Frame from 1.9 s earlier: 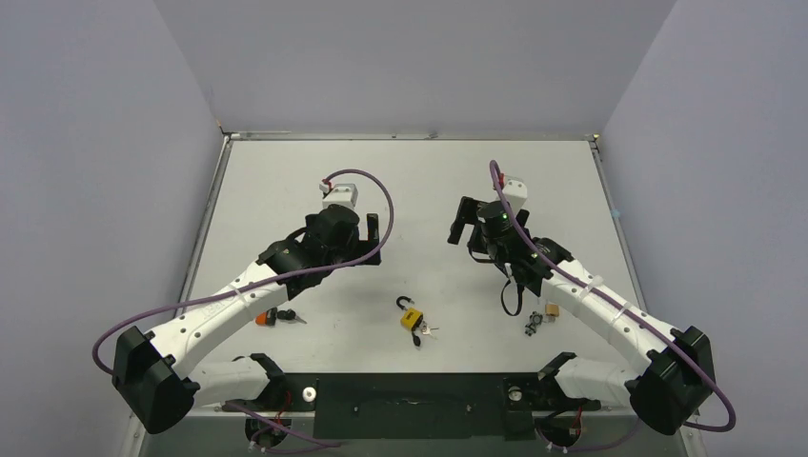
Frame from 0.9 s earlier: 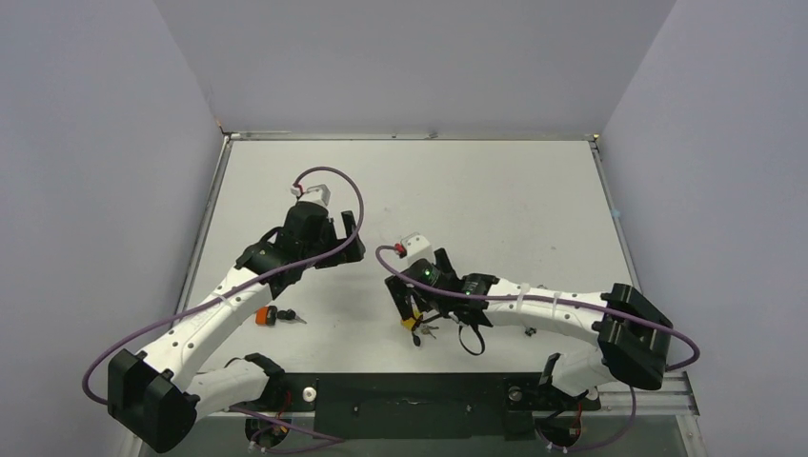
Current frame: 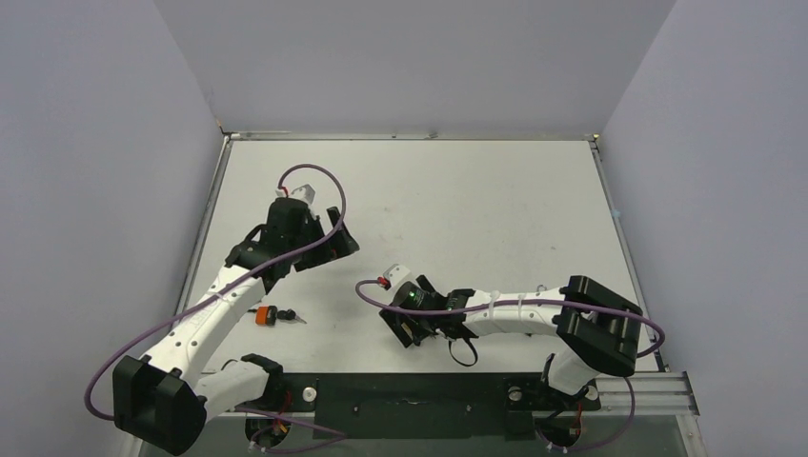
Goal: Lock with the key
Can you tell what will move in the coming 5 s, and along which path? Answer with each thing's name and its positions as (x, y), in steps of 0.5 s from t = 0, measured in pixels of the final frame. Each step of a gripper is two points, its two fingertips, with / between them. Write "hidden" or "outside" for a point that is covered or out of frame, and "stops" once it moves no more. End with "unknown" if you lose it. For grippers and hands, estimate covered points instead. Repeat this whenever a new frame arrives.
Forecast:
yellow padlock: (410, 317) hidden (414, 259) stops
robot's left gripper: (322, 258)/(357, 246) (331, 256)/(364, 245) (363, 213)/(383, 225) (388, 214)/(383, 249) (395, 228)/(385, 260) (394, 229)/(386, 256) (396, 232)/(391, 251) (399, 228)/(395, 247) (399, 227)/(398, 242) (399, 234)/(399, 247) (399, 239)/(400, 248)
robot's right gripper: (401, 331)/(424, 309) (410, 321)/(424, 308) (411, 270)/(423, 259) (410, 267)/(412, 257) (411, 264)/(410, 254) (410, 261)/(410, 252) (412, 262)/(415, 251) (411, 262)/(417, 251) (413, 264)/(420, 253) stops

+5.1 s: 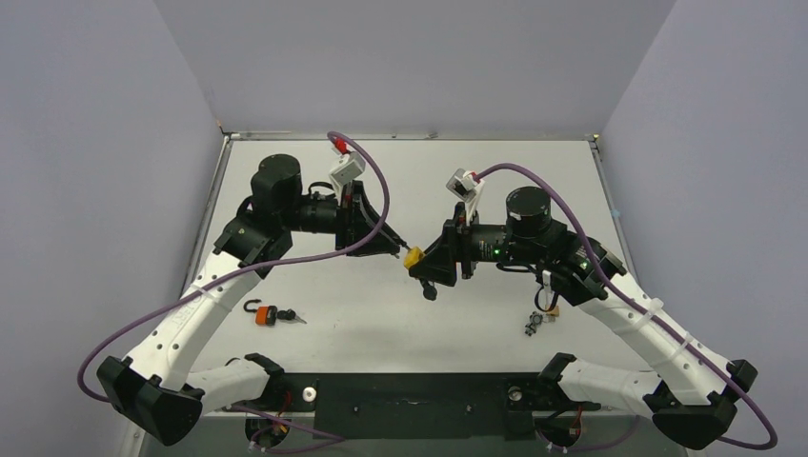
yellow padlock: (413, 258) (415, 237) (411, 188) (408, 155) (408, 157) (408, 167) (410, 189) (412, 204) (413, 206) (414, 204) (418, 199)
robot's left gripper: (400, 240)/(401, 247) (407, 221)/(408, 224) (395, 173)/(397, 175) (386, 144)/(388, 146) (386, 143)/(387, 145) (385, 148)/(388, 152) (383, 180)/(388, 191) (388, 193)/(390, 203) (387, 199)/(389, 205) (390, 199)/(391, 202) (403, 196)/(404, 199)
robot's right gripper: (411, 269)/(419, 256) (408, 246)/(431, 224) (431, 182)/(447, 158) (414, 163)/(417, 141) (408, 162)/(410, 148) (408, 164)/(410, 155) (416, 191)/(418, 181) (413, 204)/(416, 194) stops

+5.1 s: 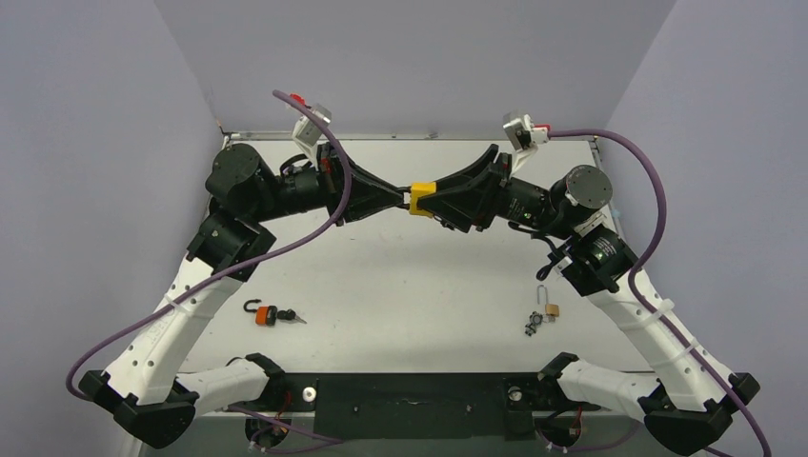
yellow padlock: (419, 198) (421, 193) (416, 189) (408, 190) (408, 196) (406, 197) (402, 195) (393, 183) (392, 189) (399, 234) (403, 286)
silver keys on ring: hidden hidden hidden (431, 202) (430, 208) (428, 211) (424, 211) (432, 205) (445, 201) (437, 237) (420, 288)
robot's left gripper: (407, 195)/(407, 198) (411, 189)/(412, 191) (397, 182)/(398, 184) (390, 183)/(391, 185) (390, 188)/(391, 190) (388, 186)/(389, 188) (386, 183)/(387, 185) (374, 171)/(375, 173) (377, 170)/(379, 171) (383, 211)/(385, 210) (396, 288)/(398, 287)
robot's right gripper: (414, 200)/(417, 190) (415, 191)/(420, 182) (414, 203)/(425, 183) (447, 193)/(449, 173) (431, 201)/(431, 186) (426, 199)/(426, 196) (425, 200)/(425, 198) (434, 205)/(435, 203) (452, 189)/(454, 188) (437, 219)/(439, 219) (421, 287)/(423, 287)

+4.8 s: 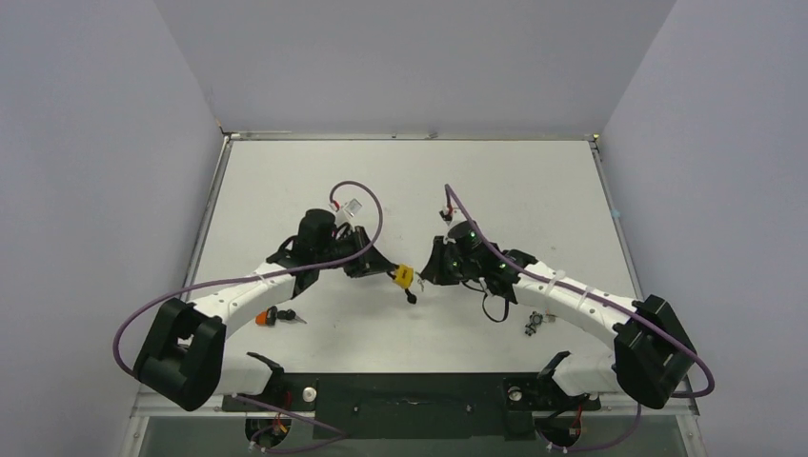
yellow padlock: (403, 276) (403, 307) stops
silver keys on ring: (420, 280) (420, 304) stops
brass long-shackle padlock: (549, 306) (549, 306) (549, 306) (549, 306) (549, 306) (549, 306) (545, 302) (530, 297) (528, 294) (526, 293) hidden
key with grey figurine keychain: (535, 323) (535, 323) (535, 323) (535, 323) (535, 323) (535, 323) (535, 323) (532, 322) (532, 321) (529, 315) (497, 271)
robot's left gripper: (392, 267)/(394, 266) (394, 297)/(396, 296) (392, 295)/(395, 294) (382, 290)/(397, 286) (379, 277)/(394, 275) (383, 272)/(398, 270) (384, 270)/(399, 269) (386, 267)/(400, 266) (386, 266)/(400, 265) (387, 265)/(401, 263) (399, 245)/(413, 244)
robot's right gripper: (423, 273)/(425, 273) (422, 297)/(424, 297) (424, 302)/(426, 302) (419, 302)/(443, 301) (485, 260)/(512, 274) (544, 283)/(565, 309) (538, 287)/(556, 313) (521, 289)/(536, 304) (528, 288)/(540, 300) (528, 291)/(536, 299) (501, 257)/(511, 262)

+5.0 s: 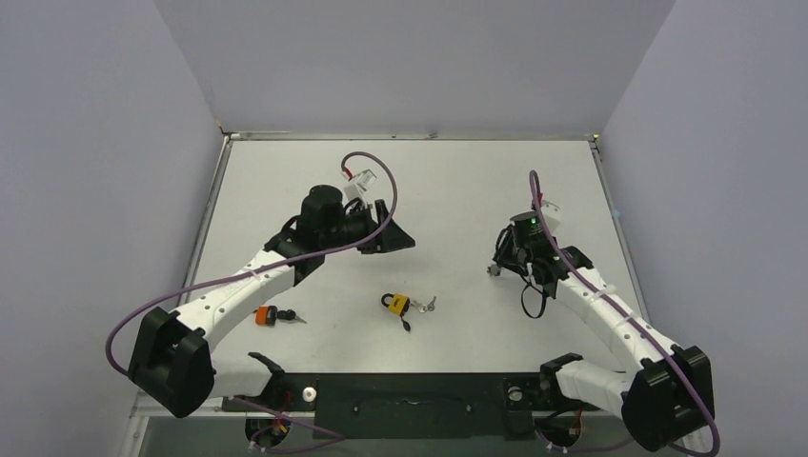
brass long-shackle padlock: hidden (451, 239) (428, 249) (423, 252) (420, 257) (420, 257) (421, 257) (422, 237) (419, 185) (412, 176) (410, 179)
key with grey figurine keychain: (495, 268) (449, 265) (436, 280) (450, 294) (444, 295) (432, 292) (433, 293) (448, 279) hidden hidden (440, 216)
robot's left gripper: (401, 242)/(414, 241) (415, 200)/(422, 211) (416, 215)/(411, 230) (411, 225)/(405, 238) (412, 234)/(407, 244) (413, 241)/(410, 249) (413, 249)/(412, 251) (417, 224)/(417, 226) (402, 173)/(404, 175) (393, 164)/(394, 167) (390, 166)/(390, 168)
robot's right gripper: (499, 255)/(509, 260) (451, 247)/(459, 246) (434, 264)/(438, 258) (428, 266)/(432, 260) (426, 270)/(430, 264) (426, 272)/(430, 265) (425, 272)/(430, 266) (448, 227)/(474, 210) (418, 196)/(438, 173) (410, 199)/(418, 175) (412, 190)/(414, 180)

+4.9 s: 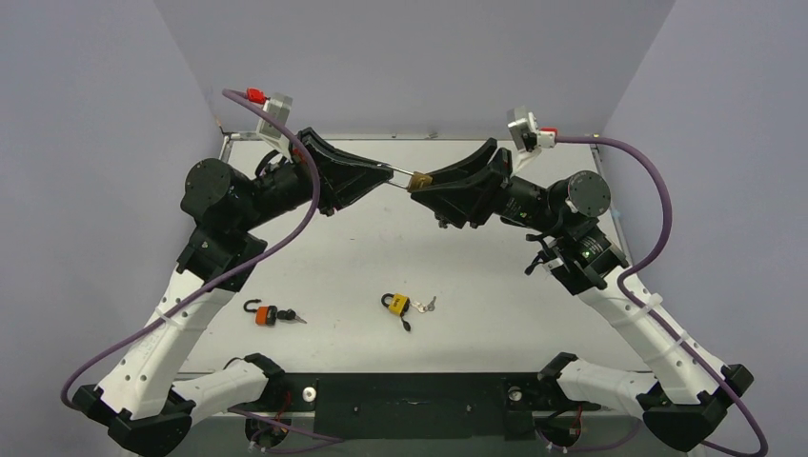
brass long-shackle padlock: (410, 179) (409, 180) (407, 179) (407, 179) (408, 179) (407, 178) (406, 174) (409, 197) (408, 207) stops
key with grey figurine keychain: (442, 216) (430, 218) (424, 217) (432, 215) (435, 217) (433, 216) (431, 212) (436, 226) (431, 240) (432, 246) (422, 245)
robot's left gripper: (390, 166)/(390, 168) (390, 166)/(391, 169) (391, 165)/(391, 168) (397, 165)/(398, 168) (404, 164)/(405, 167) (403, 167)/(404, 169) (409, 166)/(410, 168) (416, 191)/(417, 193) (406, 196)/(407, 198) stops
robot's right gripper: (412, 191)/(414, 180) (413, 188)/(414, 182) (410, 188)/(410, 183) (411, 187)/(410, 183) (409, 188)/(409, 183) (409, 183)/(409, 179) (402, 175)/(402, 170) (406, 181)/(412, 163) (432, 202)/(439, 183) (418, 223)/(424, 206) (416, 227)/(420, 214)

